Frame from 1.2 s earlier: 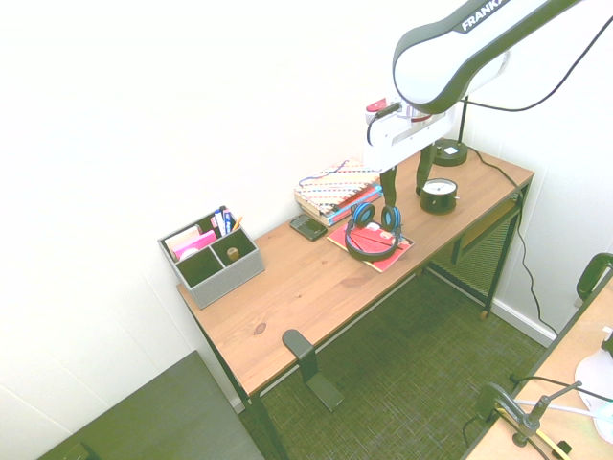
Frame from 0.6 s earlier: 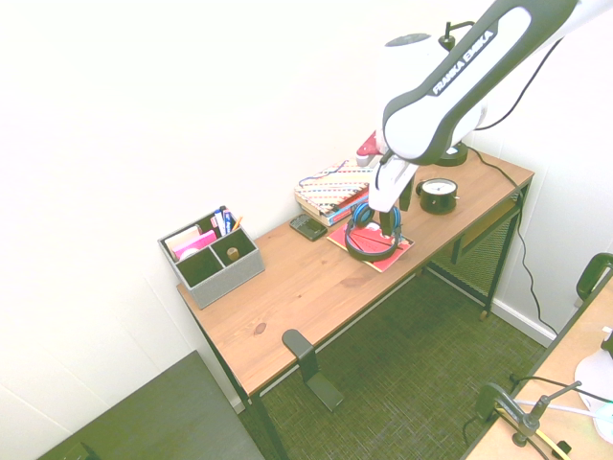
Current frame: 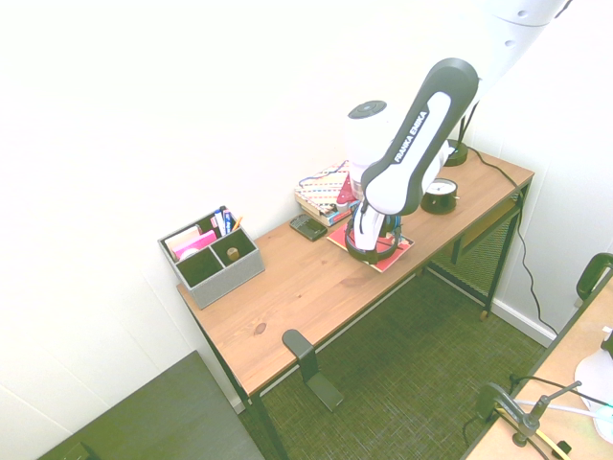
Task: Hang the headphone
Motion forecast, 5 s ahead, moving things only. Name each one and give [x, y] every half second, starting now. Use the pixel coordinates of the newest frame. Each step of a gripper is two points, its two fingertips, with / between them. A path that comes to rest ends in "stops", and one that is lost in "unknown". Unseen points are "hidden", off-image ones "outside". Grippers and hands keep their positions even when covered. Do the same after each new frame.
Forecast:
black and blue headphones: [374, 232] [374, 232] [374, 232] [374, 232] [374, 228] [381, 223] [391, 219] [381, 277] [368, 345] [359, 389] [343, 390]
robot gripper: [373, 264]/[382, 236] [367, 264]/[376, 240] [362, 264]/[370, 245] [360, 265]/[363, 257] [356, 254]/[360, 247] [354, 248]/[360, 242] [353, 243]/[360, 238] [343, 295]/[350, 290] [332, 356]/[339, 351] [323, 394]/[330, 389] [313, 391]/[331, 379]

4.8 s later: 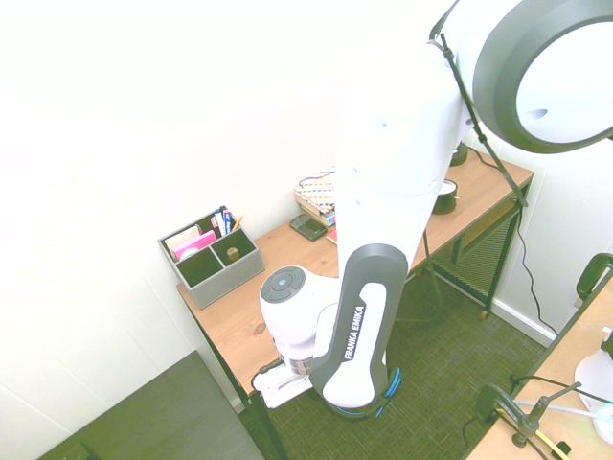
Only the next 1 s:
black and blue headphones: [357, 386] [321, 395] [324, 403]
robot gripper: [320, 390]/[329, 384] [302, 393]/[336, 370] [336, 284]/[371, 262]

